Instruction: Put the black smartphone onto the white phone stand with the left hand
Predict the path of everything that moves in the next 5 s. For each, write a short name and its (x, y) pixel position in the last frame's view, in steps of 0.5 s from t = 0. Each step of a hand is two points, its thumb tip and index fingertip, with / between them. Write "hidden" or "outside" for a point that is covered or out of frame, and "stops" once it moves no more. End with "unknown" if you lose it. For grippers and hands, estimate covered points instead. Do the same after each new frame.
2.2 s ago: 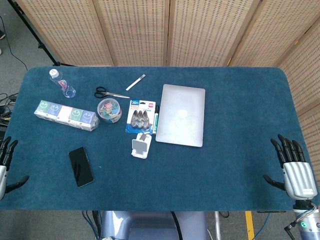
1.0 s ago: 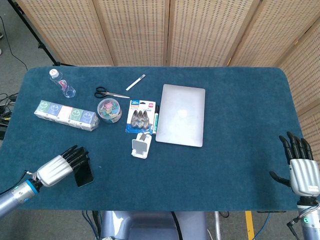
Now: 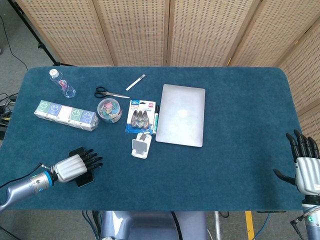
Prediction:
black smartphone: (81, 167) (81, 167) (81, 167) (80, 167) (80, 158) (82, 143) (110, 135) (129, 136) (136, 137) (138, 136) (141, 137)
left hand: (76, 173)/(102, 164) (74, 172)/(100, 165) (73, 171)/(96, 168) (72, 171)/(91, 169) (73, 161)/(91, 162) (74, 146)/(92, 151) (99, 142)/(117, 138) (118, 143)/(134, 135) (125, 143)/(141, 136) (128, 142)/(143, 136) (130, 142)/(145, 137)

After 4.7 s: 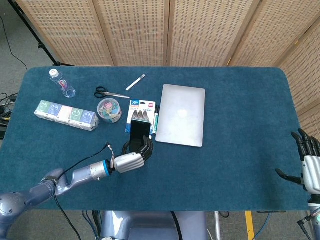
left hand: (129, 141)/(145, 136) (131, 142)/(146, 138) (130, 142)/(145, 138) (130, 142)/(145, 138) (130, 142)/(144, 138) (131, 142)/(145, 137) (131, 141)/(146, 137) (132, 141)/(146, 137) (133, 142)/(146, 136) (130, 144)/(142, 138) (122, 136)/(133, 142)

